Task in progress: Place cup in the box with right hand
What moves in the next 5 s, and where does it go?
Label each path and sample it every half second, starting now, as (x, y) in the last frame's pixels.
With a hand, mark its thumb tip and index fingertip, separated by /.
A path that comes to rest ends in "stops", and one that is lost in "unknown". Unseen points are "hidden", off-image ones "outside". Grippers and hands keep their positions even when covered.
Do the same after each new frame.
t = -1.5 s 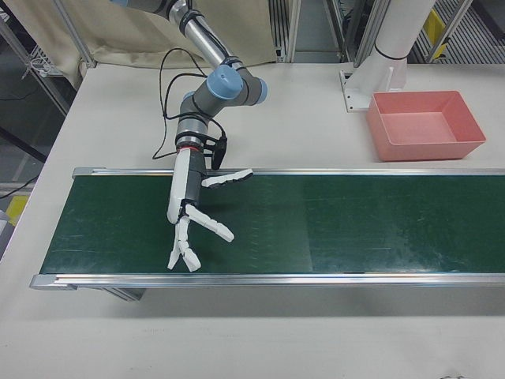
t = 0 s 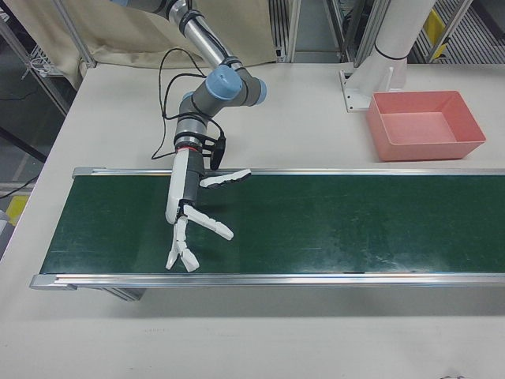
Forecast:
white five-fingered robot hand: (250, 172)/(231, 237) (248, 172)/(230, 236) (247, 172)/(228, 235) (248, 173)/(230, 235) (249, 174)/(231, 235) (251, 177)/(233, 238) (254, 181)/(236, 242) (256, 184)/(238, 246) (259, 190)/(241, 252) (261, 195)/(244, 258) (263, 198)/(245, 263)

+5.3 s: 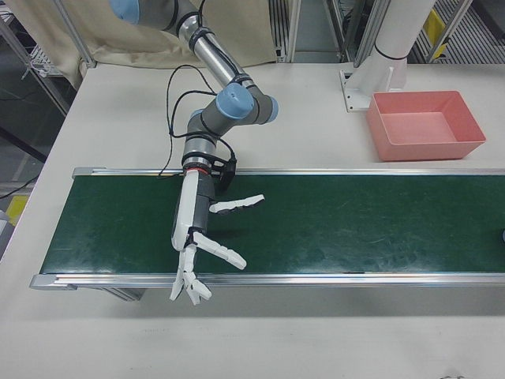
blue plastic cup: (503, 235) (497, 231) (488, 227) (467, 227) (443, 226) (415, 226) (387, 226) (364, 226) (341, 226) (309, 226) (286, 226)
white five-fingered robot hand: (264, 197)/(245, 266) (266, 197)/(250, 264) (269, 196)/(255, 262) (273, 195)/(259, 262) (276, 194)/(263, 261) (279, 194)/(267, 259) (280, 195)/(268, 257) (278, 196)/(267, 257) (278, 197)/(266, 257) (279, 200)/(266, 256) (277, 201)/(263, 257)

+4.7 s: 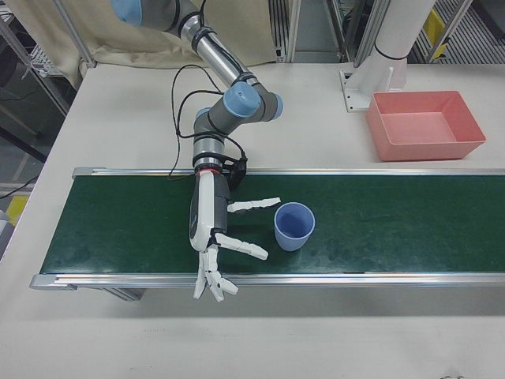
blue plastic cup: (294, 226) (279, 227) (264, 228) (253, 225) (262, 204) (321, 145) (397, 73) (416, 77) (426, 92) (419, 101) (407, 107)
white five-fingered robot hand: (279, 201)/(266, 256) (275, 202)/(260, 257) (272, 203)/(254, 259) (270, 200)/(250, 257) (280, 176)/(259, 236) (335, 117)/(327, 172) (406, 46)/(414, 93) (423, 52)/(435, 93) (432, 71)/(445, 106) (426, 72)/(442, 109) (416, 66)/(435, 109)

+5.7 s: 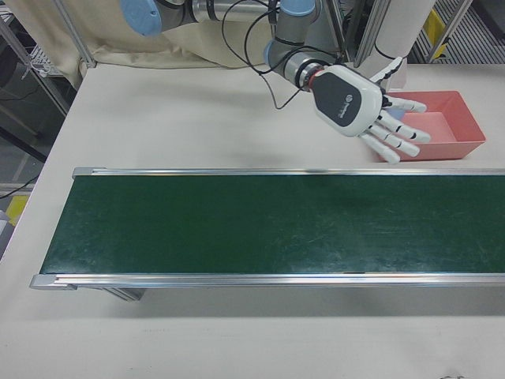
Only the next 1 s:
white five-fingered robot hand: (402, 59)/(425, 108) (273, 108)/(274, 170) (164, 126)/(151, 191)

